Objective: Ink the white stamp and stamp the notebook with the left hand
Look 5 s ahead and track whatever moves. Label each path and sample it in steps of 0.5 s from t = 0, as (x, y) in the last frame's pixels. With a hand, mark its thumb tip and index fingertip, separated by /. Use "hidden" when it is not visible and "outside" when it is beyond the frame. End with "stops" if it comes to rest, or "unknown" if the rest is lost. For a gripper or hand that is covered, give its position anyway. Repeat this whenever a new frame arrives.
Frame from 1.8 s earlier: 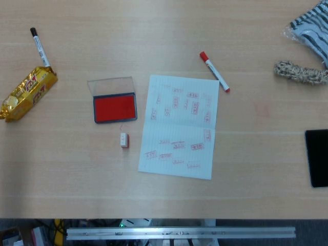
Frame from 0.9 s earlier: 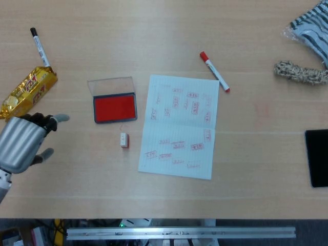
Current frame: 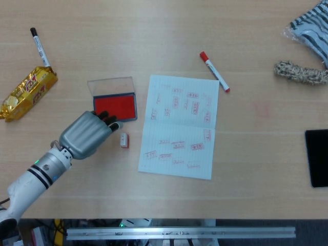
white stamp: (125, 140) (125, 140) (122, 140) (119, 141) stops
left robot hand: (95, 148)/(121, 126) (105, 147)/(128, 131) (108, 147)/(129, 134) (101, 145)/(121, 131) (96, 145)/(117, 124) (103, 149)/(122, 129) (110, 149)/(127, 133) (111, 148)/(127, 133) (111, 147)/(126, 133) (112, 145)/(125, 134) (113, 144)/(124, 135)

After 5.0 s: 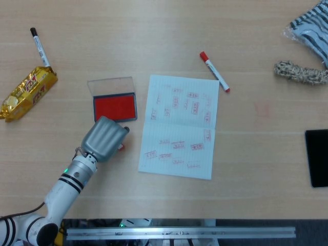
white stamp: (118, 143) (117, 135) (116, 125) hidden hidden hidden hidden hidden hidden hidden hidden
left robot hand: (113, 144)/(124, 135) (111, 136)/(122, 126) (110, 126)/(122, 116) (108, 113)/(120, 104) (108, 109)/(120, 101) (110, 109)/(122, 101) (111, 110)/(123, 102) (126, 125)/(139, 116) (144, 139)/(157, 129) (151, 142)/(164, 133) (150, 142)/(163, 134)

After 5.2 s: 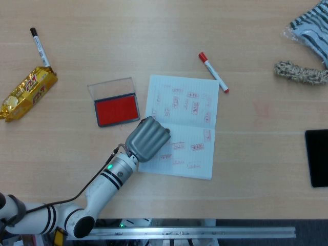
left robot hand: (150, 142)/(163, 135) (151, 142)/(163, 135) (151, 140)/(164, 132) (158, 137)/(171, 128) (164, 140)/(177, 132) (163, 139)/(176, 132) (163, 140)/(176, 134) (161, 141)/(175, 135) (155, 140)/(169, 131) (153, 149)/(167, 141) (153, 152)/(167, 146)

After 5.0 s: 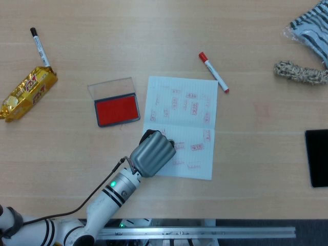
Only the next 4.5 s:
left robot hand: (153, 152)/(167, 146) (150, 152)/(164, 147) (152, 152)/(166, 147) (147, 147)/(161, 138) (126, 140)/(140, 129) (111, 142)/(124, 132) (107, 141)/(122, 127) (93, 132)/(112, 98) (52, 133)/(56, 97) (32, 138)/(31, 103)

